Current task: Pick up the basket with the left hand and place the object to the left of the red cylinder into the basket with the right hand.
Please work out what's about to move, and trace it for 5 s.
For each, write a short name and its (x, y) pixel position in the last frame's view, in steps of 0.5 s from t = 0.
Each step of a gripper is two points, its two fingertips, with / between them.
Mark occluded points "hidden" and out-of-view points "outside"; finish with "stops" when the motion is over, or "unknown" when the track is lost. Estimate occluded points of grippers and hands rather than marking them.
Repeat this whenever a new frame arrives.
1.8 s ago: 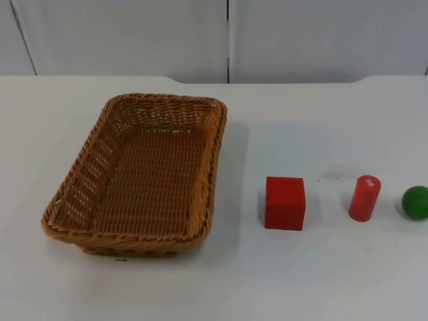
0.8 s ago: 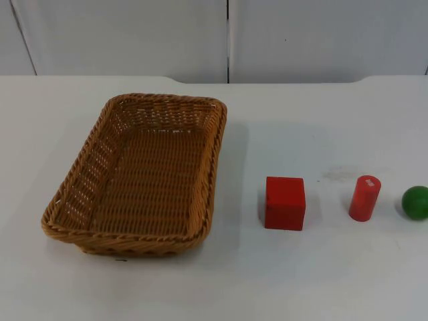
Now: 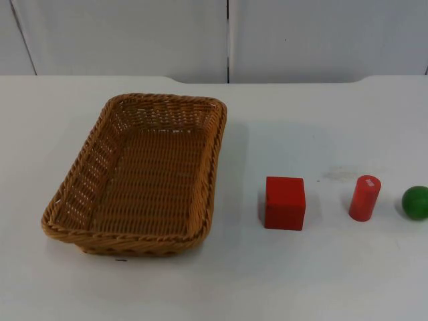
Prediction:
brown wicker basket: (142, 175) (142, 175) (142, 175) (142, 175) (142, 175) (142, 175) (142, 175) (142, 175) (141, 176) (135, 168) (126, 133)
left gripper: outside outside (58, 52)/(0, 68) (103, 79)/(32, 93) (111, 105)/(41, 113) (108, 127)/(41, 130) (110, 149)/(46, 151) (114, 177)/(53, 178) (109, 192)/(60, 189) (93, 184)/(64, 175) (79, 148)/(49, 138)

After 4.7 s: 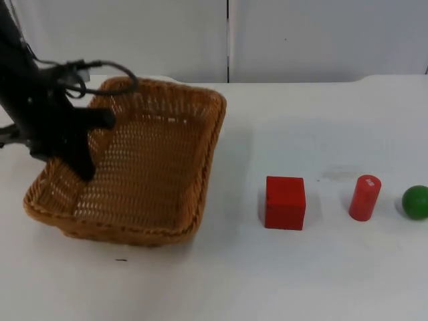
brown wicker basket: (132, 162) (122, 114) (104, 67) (109, 51) (112, 45) stops
left gripper: (88, 177)/(62, 167) (73, 129)/(41, 119) (43, 82)/(8, 72) (43, 74)/(7, 64) (45, 70)/(8, 60) stops
right gripper: outside outside outside outside outside outside outside outside outside (369, 162)/(378, 120) (326, 181)/(335, 137)

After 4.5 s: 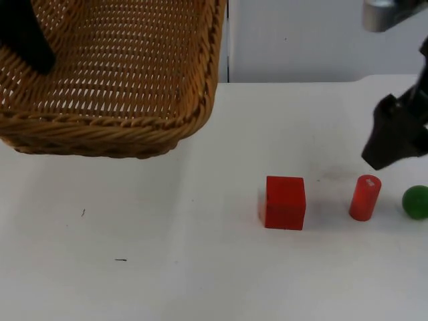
red cube: (285, 203) (285, 203) (285, 203) (285, 203) (285, 204) (290, 176) (311, 137) (339, 106) (368, 74) (404, 14) (426, 1)
right gripper: (369, 162)/(378, 120) (326, 181)/(335, 137) (282, 199)/(292, 153) (264, 221)/(275, 172) (268, 229)/(277, 186) (274, 198)/(282, 161) (291, 161)/(300, 123) (317, 130)/(325, 90) (342, 100)/(351, 58) (369, 43)/(380, 1) outside

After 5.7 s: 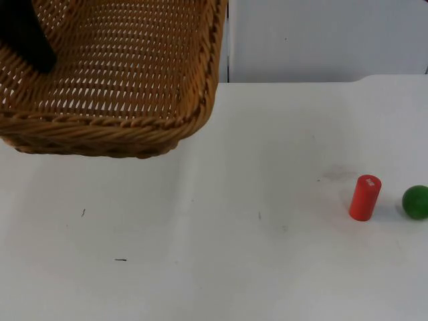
brown wicker basket: (113, 45) (113, 45) (113, 45) (113, 45) (113, 45) (112, 46) (111, 51) (110, 51) (110, 51) (114, 65) (117, 78)
red cube: (427, 1) (391, 1) hidden hidden hidden (164, 1) (165, 11) (165, 11) (165, 11) (168, 25) (172, 38)
left gripper: (48, 69)/(11, 60) (48, 69)/(11, 60) (48, 69)/(11, 60) (48, 69)/(11, 60) (48, 69)/(11, 60) (48, 70)/(11, 60) (46, 73)/(9, 63) (45, 73)/(9, 63) (45, 73)/(9, 63) (50, 86)/(15, 75) (56, 98)/(21, 88)
right gripper: outside outside outside outside outside (136, 8)/(170, 0) (124, 11)/(184, 0) outside outside outside outside

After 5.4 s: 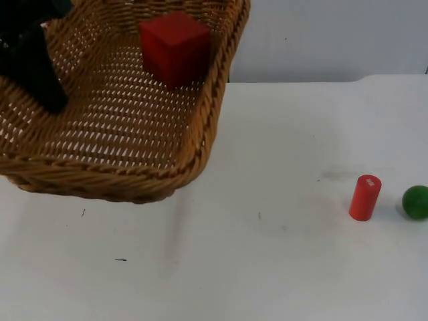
brown wicker basket: (120, 88) (134, 118) (144, 132) (152, 133) (140, 144) (139, 159) (140, 168) (139, 172) (138, 176) stops
red cube: (175, 49) (188, 81) (191, 97) (195, 101) (181, 114) (179, 129) (180, 139) (180, 143) (180, 148) stops
left gripper: (60, 108)/(25, 98) (88, 136)/(59, 126) (103, 150)/(75, 140) (112, 150)/(84, 142) (102, 162)/(75, 154) (101, 177)/(74, 170) (102, 186)/(74, 179) (101, 189)/(74, 182) (109, 187)/(66, 185) (115, 152)/(52, 160) (93, 78)/(38, 94)

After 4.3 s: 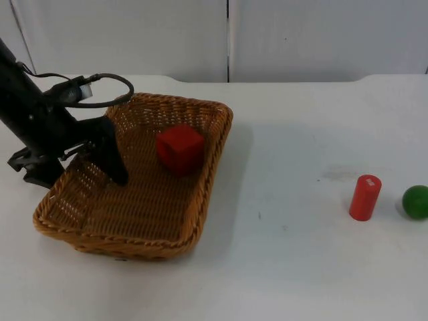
left gripper: (123, 181)/(58, 187) (102, 108)/(43, 120) (89, 64)/(35, 80) outside outside outside outside outside outside outside outside
right gripper: outside outside outside outside outside outside (241, 39)/(257, 10) (286, 64)/(300, 37) (347, 97)/(358, 74) outside outside

